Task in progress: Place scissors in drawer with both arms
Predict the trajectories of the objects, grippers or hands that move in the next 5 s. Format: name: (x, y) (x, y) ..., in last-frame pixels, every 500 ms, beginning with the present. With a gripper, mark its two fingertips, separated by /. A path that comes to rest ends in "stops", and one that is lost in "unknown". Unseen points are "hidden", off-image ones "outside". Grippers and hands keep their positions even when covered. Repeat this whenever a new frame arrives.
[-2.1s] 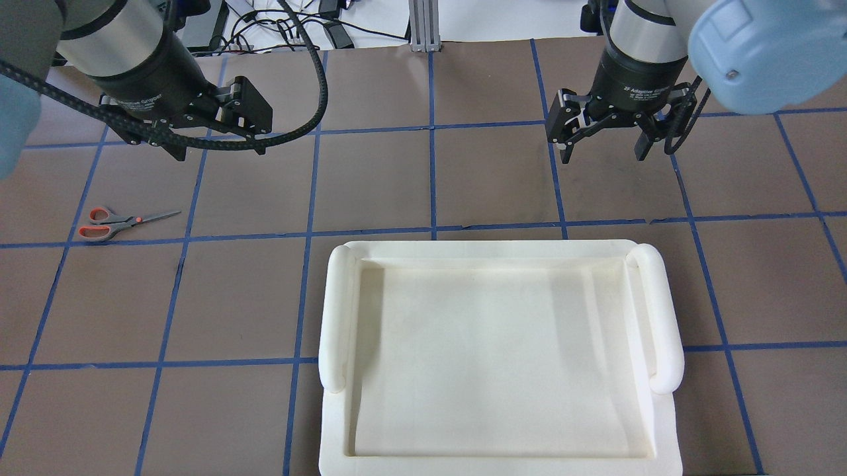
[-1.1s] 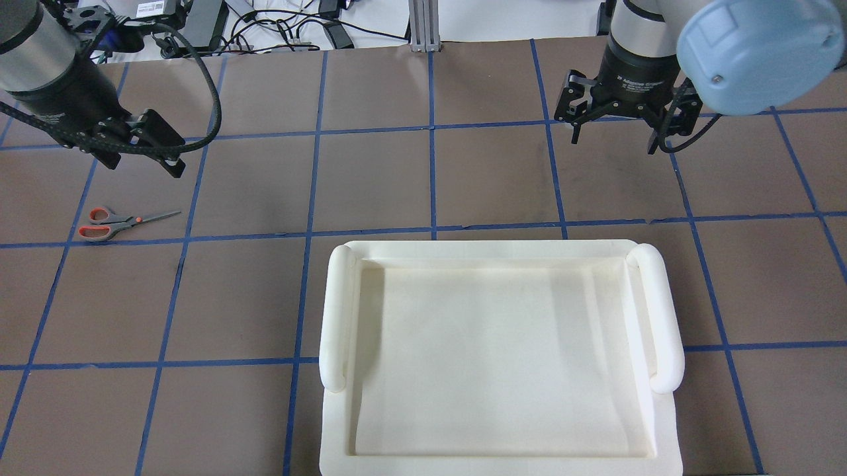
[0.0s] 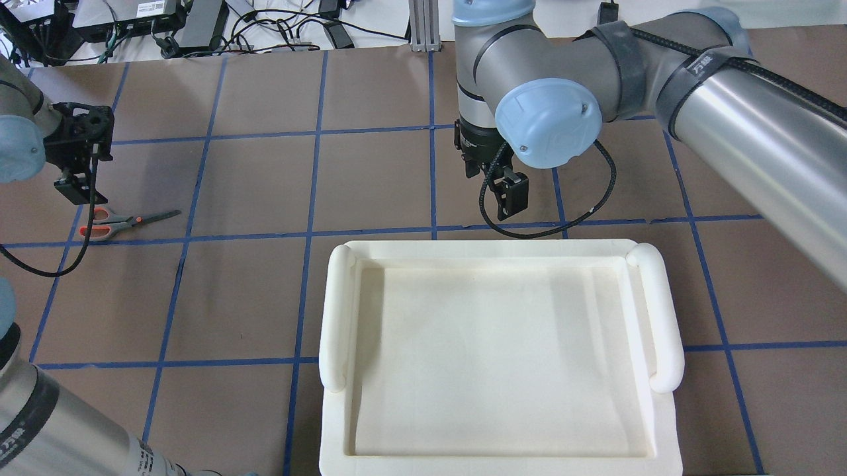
orange-handled scissors: (122, 222) (122, 222) (122, 222) (122, 222) (122, 222) (122, 223) (122, 223) (122, 223) (121, 224) (117, 220) (111, 205)
robot's left gripper: (111, 164)/(106, 203) (129, 183)/(114, 220) (131, 195)/(114, 231) (132, 198)/(115, 235) (133, 204)/(118, 238) (131, 206)/(117, 239) (133, 209)/(119, 241) (136, 216)/(127, 238) (135, 220)/(129, 234) (132, 216)/(127, 229) (124, 202)/(119, 216)
robot's right gripper: (475, 177)/(504, 217) (468, 190)/(485, 231) (470, 199)/(481, 240) (470, 206)/(475, 247) (472, 208)/(475, 247) (474, 217)/(477, 256) (473, 225)/(476, 261) (472, 230)/(475, 266) (471, 236)/(475, 271) (469, 240)/(473, 275) (462, 222)/(467, 259)

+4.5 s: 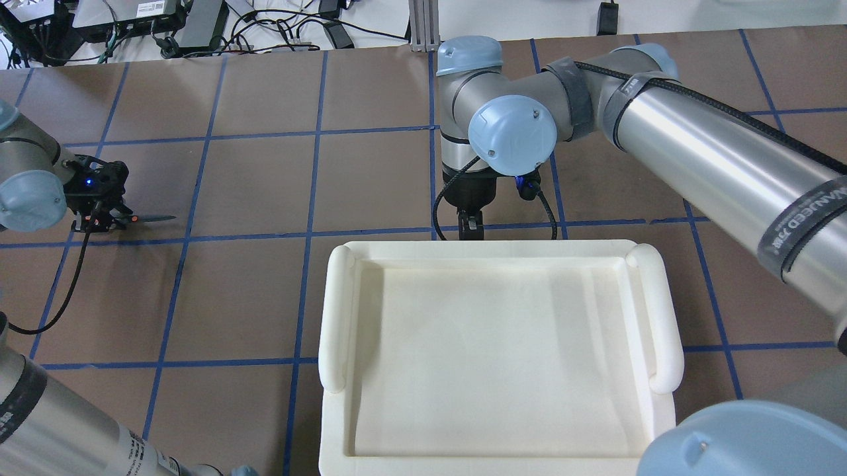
orange-handled scissors: (116, 219) (110, 204) (110, 185) (122, 171) (145, 168) (172, 169) (198, 170) (207, 174) (216, 177) (229, 175) (232, 175)
wooden drawer with white handle: hidden (471, 294) (471, 283) (470, 271) (471, 260) (473, 250) (475, 240) (475, 232) (475, 223) stops
robot's left gripper: (131, 216)/(126, 228) (124, 201)/(119, 214) (121, 182)/(116, 196) (130, 166)/(124, 181) (163, 158)/(157, 175) (197, 165)/(193, 182) (213, 165)/(208, 183) (221, 169)/(216, 188) (226, 171)/(222, 190) (241, 170)/(238, 189) (243, 171)/(240, 190)
robot's right gripper: (469, 239)/(473, 274) (461, 221)/(467, 257) (458, 204)/(465, 241) (455, 190)/(463, 227) (456, 178)/(465, 214) (458, 168)/(468, 203) (460, 157)/(470, 192) (462, 152)/(472, 187) (462, 145)/(473, 180) (461, 139)/(472, 174) (462, 138)/(473, 173)

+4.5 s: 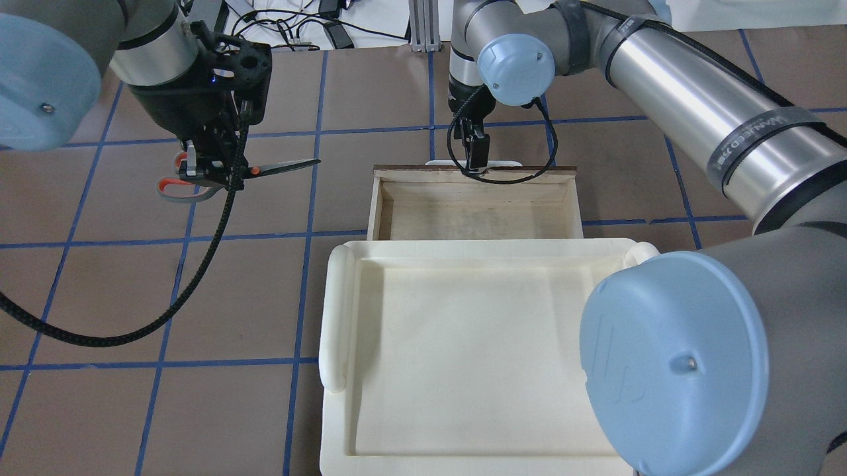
orange-handled scissors: (230, 175) (232, 175) (234, 175) (271, 168) (321, 171) (398, 180) (419, 190) (440, 204) (449, 217) (451, 230) (450, 234)
robot's left gripper: (242, 170)/(238, 189) (243, 172)/(240, 190) (244, 172)/(241, 190) (280, 164)/(277, 182) (350, 171)/(347, 189) (395, 177)/(393, 194) (416, 186)/(415, 202) (443, 204)/(444, 219) (449, 214)/(450, 230) (451, 226)/(451, 241) (451, 230)/(451, 246)
robot's right gripper: (461, 139)/(472, 173) (462, 138)/(473, 172) (464, 122)/(476, 159) (480, 97)/(515, 133) (557, 87)/(615, 112) (588, 88)/(660, 96) (570, 86)/(641, 95) (568, 87)/(640, 89) (573, 82)/(644, 82) (581, 84)/(653, 83) (583, 95)/(655, 93)

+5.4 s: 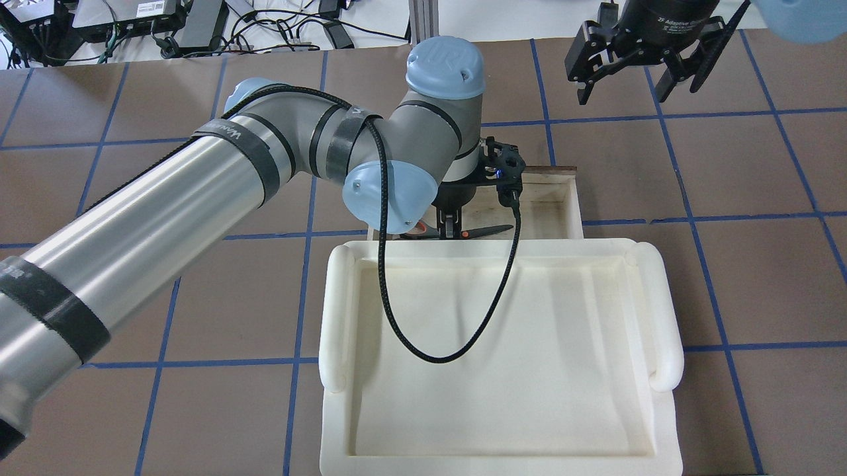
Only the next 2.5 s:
robot's left gripper: (451, 207)/(452, 249) (414, 143)/(425, 195) (299, 103)/(333, 147) (218, 130)/(280, 143) (200, 161)/(268, 159) (193, 162)/(261, 158)

